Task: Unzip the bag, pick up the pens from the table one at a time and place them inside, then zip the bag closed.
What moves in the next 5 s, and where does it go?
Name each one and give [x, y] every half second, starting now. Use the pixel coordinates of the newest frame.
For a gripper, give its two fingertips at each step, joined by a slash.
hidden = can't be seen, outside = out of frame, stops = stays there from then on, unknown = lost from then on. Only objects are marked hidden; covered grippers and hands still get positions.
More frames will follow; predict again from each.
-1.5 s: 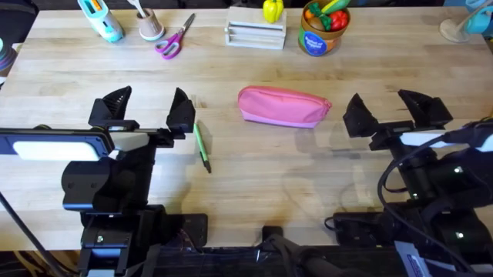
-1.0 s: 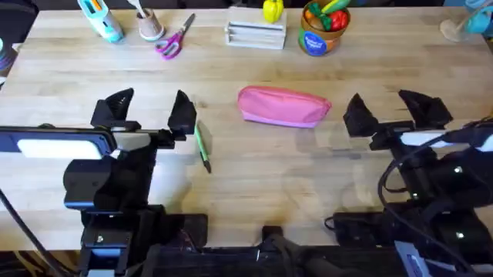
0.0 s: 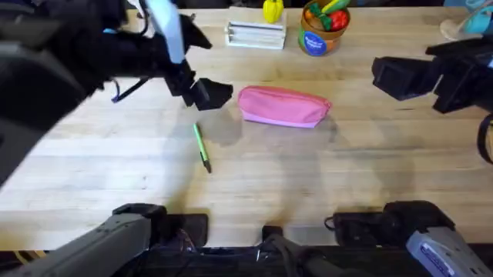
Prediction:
robot's left gripper: [214, 47]/[234, 83] [245, 61]/[246, 100] [251, 82]/[250, 114] [254, 98]/[254, 98] stops
robot's right gripper: [380, 56]/[430, 47] [367, 78]/[413, 68] [367, 78]/[413, 68] [366, 80]/[411, 71] [344, 109]/[380, 98] [336, 118]/[361, 93] [331, 134]/[338, 99] [323, 132]/[328, 98] [324, 123]/[325, 113] [326, 113]/[326, 113] [325, 94]/[325, 94]

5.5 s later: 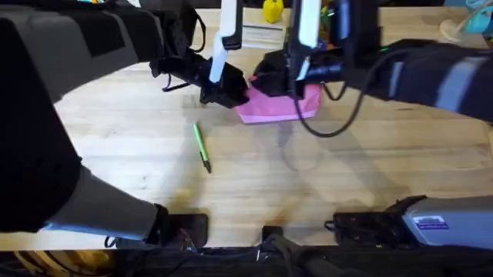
robot's left gripper: [252, 97]/[252, 97] [249, 96]/[249, 96] [250, 98]/[250, 98] [251, 97]/[251, 97] [254, 82]/[254, 114] [214, 66]/[220, 101] [198, 70]/[206, 107] [199, 74]/[206, 111] [189, 75]/[198, 119] [185, 77]/[197, 119] [158, 89]/[192, 85]
robot's right gripper: [251, 78]/[251, 78] [236, 87]/[239, 70] [245, 84]/[253, 46] [288, 100]/[300, 60] [287, 105]/[296, 63] [288, 87]/[288, 86] [282, 97]/[282, 97] [277, 92]/[277, 92] [267, 120]/[269, 94] [267, 123]/[269, 90] [270, 89]/[277, 44]

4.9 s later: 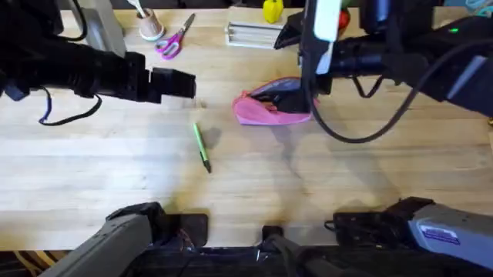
green pen: [202, 147] [202, 147] [202, 147] [202, 147] [200, 148] [198, 154] [251, 79] [276, 65] [277, 99] [277, 106] [277, 105]
robot's left gripper: [159, 85]/[193, 88] [162, 115]/[196, 101] [178, 136]/[211, 123] [179, 146]/[210, 132] [186, 144]/[198, 138] [194, 143]/[194, 143] [252, 42]/[252, 42] [308, 56]/[308, 56] [268, 87]/[283, 114] [254, 25]/[278, 62] [197, 54]/[215, 88]
robot's right gripper: [268, 92]/[274, 48] [284, 72]/[298, 22] [292, 66]/[309, 17] [292, 67]/[309, 18] [292, 67]/[309, 18] [292, 67]/[309, 18] [296, 62]/[315, 10] [324, 55]/outside [326, 57]/outside [322, 99]/[342, 52] [291, 80]/[311, 50]

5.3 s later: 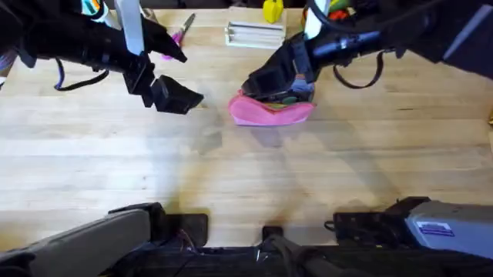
robot's left gripper: [188, 59]/[204, 92] [205, 80]/[212, 112] [210, 90]/[215, 116] [211, 90]/[215, 116] [211, 90]/[215, 116] [212, 86]/[217, 113] [229, 80]/[232, 108] [242, 92]/[243, 116] [245, 102]/[245, 102] stops
robot's right gripper: [243, 82]/[264, 65] [230, 76]/[253, 70] [228, 88]/[251, 85] [218, 100]/[241, 97] [223, 101]/[230, 99] [230, 93]/[230, 93] [229, 81]/[229, 81] [229, 81]/[229, 81] [238, 80]/[238, 80] [293, 77]/[293, 77] [336, 82]/[337, 82]

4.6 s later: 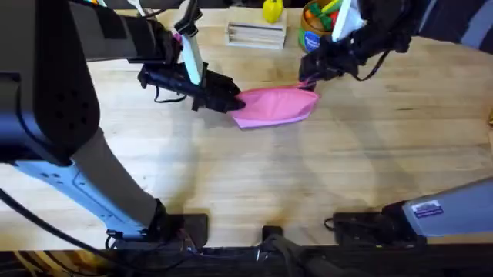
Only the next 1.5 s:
robot's left gripper: [246, 101]/[246, 101] [247, 101]/[247, 101] [246, 102]/[246, 102] [246, 89]/[247, 114]
robot's right gripper: [304, 77]/[304, 77] [341, 80]/[342, 80] [345, 58]/[383, 68] [366, 35]/[413, 43]

